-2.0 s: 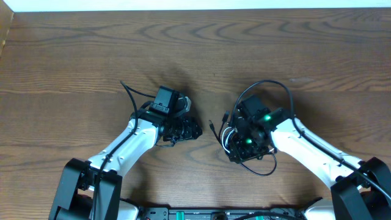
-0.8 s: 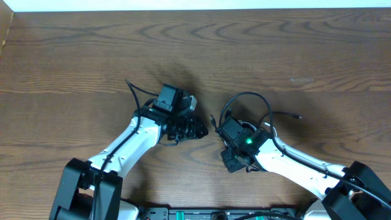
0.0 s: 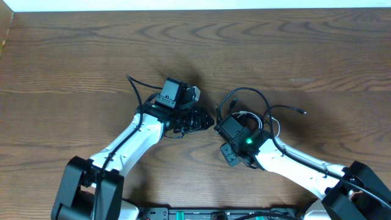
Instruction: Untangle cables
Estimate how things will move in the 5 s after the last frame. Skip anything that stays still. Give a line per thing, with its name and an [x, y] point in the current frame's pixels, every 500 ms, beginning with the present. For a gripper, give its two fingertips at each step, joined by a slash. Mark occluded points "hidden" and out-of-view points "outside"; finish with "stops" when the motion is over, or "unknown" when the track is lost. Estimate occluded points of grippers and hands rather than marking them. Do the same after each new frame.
black cable: [252, 128] [252, 128] [252, 128] [255, 135] [250, 140] [248, 143] [247, 145] [245, 143] [241, 146] [236, 154] [230, 154]
white cable: [255, 125] [250, 125] [245, 125] [248, 130] [251, 136] [251, 141] [249, 144] [242, 140] [237, 140] [234, 149] [232, 141]
robot's left gripper: [202, 125]/[213, 122] [201, 115]/[213, 113] [193, 111]/[210, 109] [192, 110]/[209, 109] [193, 110]/[209, 110] [193, 111]/[210, 110] [205, 122]/[214, 124] [218, 129]/[224, 135] [226, 129]/[227, 130] [219, 145]/[220, 145] [220, 138]/[221, 139]
robot's right gripper: [229, 151]/[238, 146] [229, 145]/[236, 141] [239, 134]/[252, 129] [241, 138]/[241, 138] [232, 143]/[237, 141] [233, 147]/[241, 143] [231, 140]/[231, 140] [230, 132]/[230, 132] [228, 132]/[228, 132] [237, 125]/[237, 125] [242, 125]/[259, 134]

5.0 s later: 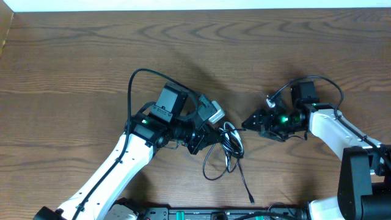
robot's right gripper: [242, 125]/[259, 134] [252, 123]/[275, 130] [255, 123]/[279, 130] stops

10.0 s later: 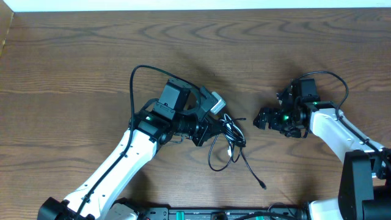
white cable: [233, 133] [234, 130] [234, 129] [234, 129] [234, 128] [234, 127] [233, 127] [233, 130] [233, 133] [234, 136] [237, 139]
robot's right gripper: [255, 123]/[279, 129] [255, 123]/[279, 130] [255, 123]/[279, 130] [255, 123]/[279, 130] [255, 123]/[279, 130] [255, 123]/[279, 130] [255, 122]/[279, 129] [251, 121]/[258, 124] [249, 116]/[250, 120] [240, 119]/[243, 127] [236, 120]/[236, 120]

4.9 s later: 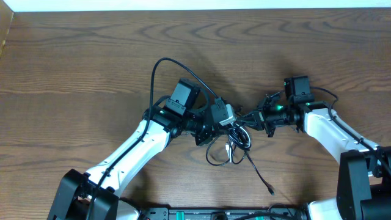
black cable: [238, 146] [238, 152] [238, 152] [235, 146] [232, 140] [229, 134] [223, 120] [223, 116] [225, 116] stops
white cable: [237, 139] [235, 142] [235, 142] [233, 137] [232, 132] [230, 127] [217, 115] [215, 117] [217, 119] [218, 119] [220, 121]
robot's left gripper: [229, 130]/[229, 132] [228, 127]/[229, 135] [225, 126]/[227, 135] [224, 123]/[228, 139] [226, 131]/[227, 133] [217, 113]/[218, 114] [209, 104]/[210, 104] [205, 114]/[206, 113] [208, 115]/[209, 114] [207, 114]/[208, 113] [211, 115]/[211, 114]
robot's right gripper: [237, 120]/[237, 120] [228, 119]/[228, 119] [229, 118]/[229, 118] [229, 118]/[229, 118] [230, 118]/[230, 118] [232, 115]/[237, 118] [221, 124]/[225, 121] [216, 127]/[225, 120] [217, 121]/[225, 115] [223, 135]/[234, 125] [226, 136]/[236, 127]

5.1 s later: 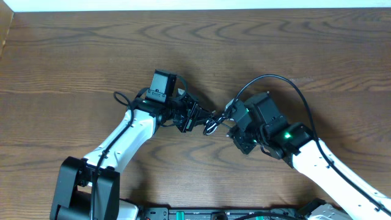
white cable: [220, 122] [220, 124] [222, 123] [223, 122] [224, 122] [224, 120] [223, 119] [223, 120] [227, 123] stops
robot's left gripper: [211, 115]/[211, 115] [209, 115]/[220, 101] [194, 115]/[207, 110] [209, 126]/[215, 131] [209, 124]/[209, 125] [213, 123]/[213, 124] [214, 124]/[215, 125] [216, 128]/[217, 129] [208, 122]/[214, 127] [208, 112]/[216, 114] [209, 114]/[222, 112]
robot's right gripper: [229, 134]/[234, 129] [232, 130]/[232, 130] [232, 127]/[232, 127] [229, 130]/[229, 130] [229, 130]/[229, 130] [228, 130]/[228, 130] [221, 125]/[221, 125] [223, 119]/[223, 119] [233, 138]/[233, 138] [242, 143]/[242, 143] [237, 143]/[237, 143]

